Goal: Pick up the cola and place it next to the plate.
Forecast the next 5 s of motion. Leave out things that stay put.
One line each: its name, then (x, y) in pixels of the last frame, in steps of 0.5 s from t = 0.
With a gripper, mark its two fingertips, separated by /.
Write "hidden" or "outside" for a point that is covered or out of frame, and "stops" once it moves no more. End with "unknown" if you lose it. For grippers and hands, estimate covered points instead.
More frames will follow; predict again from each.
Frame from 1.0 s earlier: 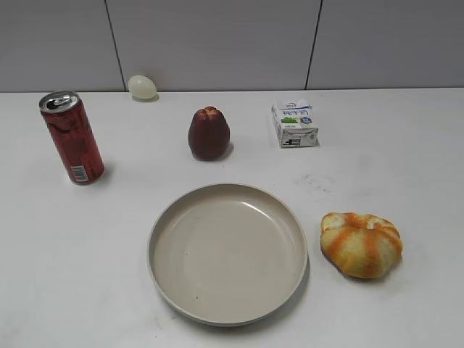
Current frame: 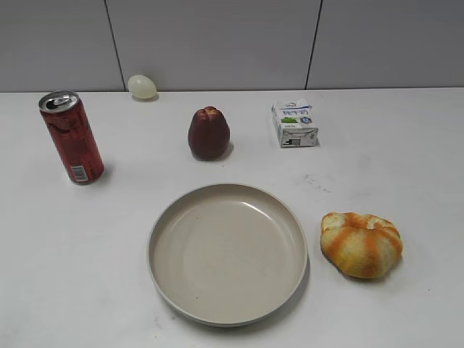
red cola can: (72, 138) (72, 138) (72, 138) (72, 138) (72, 138) (73, 138) (68, 136) (56, 133) (76, 173) (97, 212) (106, 220)
robot's left gripper: outside outside outside (9, 45)/(48, 51) (52, 63)/(86, 77) (64, 92)/(98, 104) (66, 98)/(94, 109) (33, 82)/(65, 91) (77, 140)/(107, 159) (100, 167)/(129, 186) (103, 162)/(139, 183)

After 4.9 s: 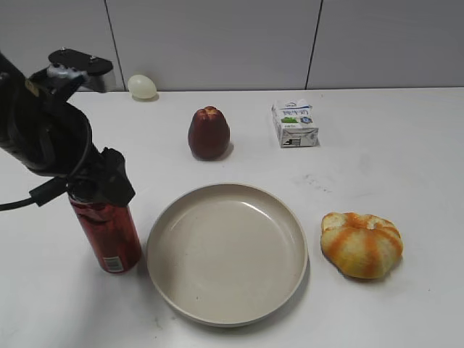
robot's left gripper: (103, 165)/(138, 186) (56, 73)/(98, 94) outside outside stops

